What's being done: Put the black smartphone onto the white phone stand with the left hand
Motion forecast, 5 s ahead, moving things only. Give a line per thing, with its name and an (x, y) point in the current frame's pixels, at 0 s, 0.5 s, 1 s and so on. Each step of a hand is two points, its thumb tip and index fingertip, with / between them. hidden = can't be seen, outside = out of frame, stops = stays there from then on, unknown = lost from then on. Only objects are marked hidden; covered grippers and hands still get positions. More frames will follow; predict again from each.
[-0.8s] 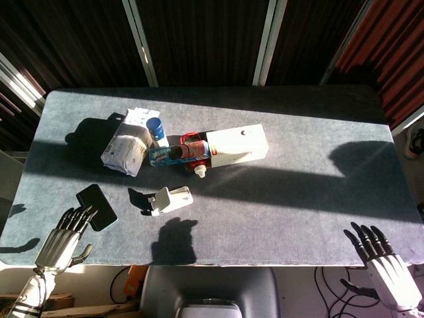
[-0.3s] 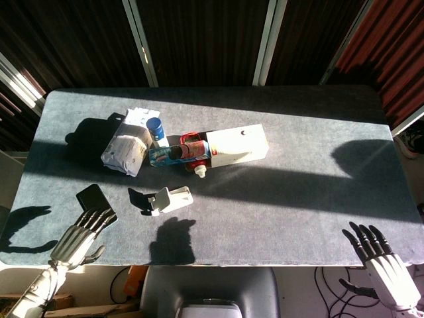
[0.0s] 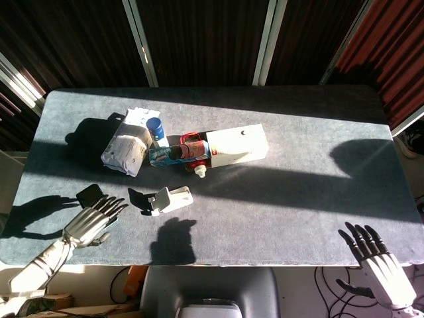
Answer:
black smartphone: (97, 207) (97, 207) (97, 207) (97, 207) (91, 215) (86, 223) (85, 230) (88, 232) (89, 232) (90, 231) (98, 221)
left hand: (109, 233)/(129, 205) (99, 213)/(116, 191) (99, 211)/(115, 191) (98, 211)/(113, 191) (85, 219)/(101, 199) (73, 231)/(88, 208) (74, 245)/(90, 213) (85, 246)/(101, 212) (90, 245)/(103, 215) (92, 244)/(103, 217) (102, 233)/(106, 206)
right hand: (336, 280)/(339, 230) (333, 280)/(333, 230) (331, 280)/(332, 230) (331, 280)/(331, 230) (330, 281)/(330, 231) stops

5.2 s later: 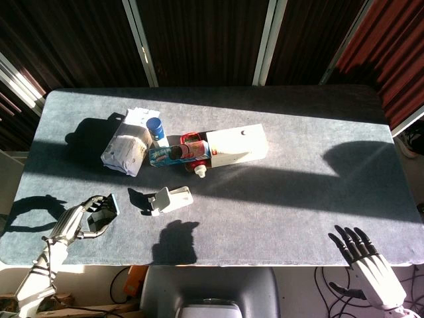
black smartphone: (103, 214) (129, 200) (147, 189) (160, 189) (163, 192) (163, 195) (163, 195) (164, 195) stops
left hand: (107, 225)/(108, 199) (133, 210)/(127, 184) (153, 200)/(144, 174) (165, 199)/(156, 173) (169, 203)/(161, 176) (169, 205)/(162, 179) (169, 205)/(164, 179) (170, 205)/(165, 180) (170, 206)/(166, 180) (168, 205)/(159, 170) (143, 207)/(134, 170)

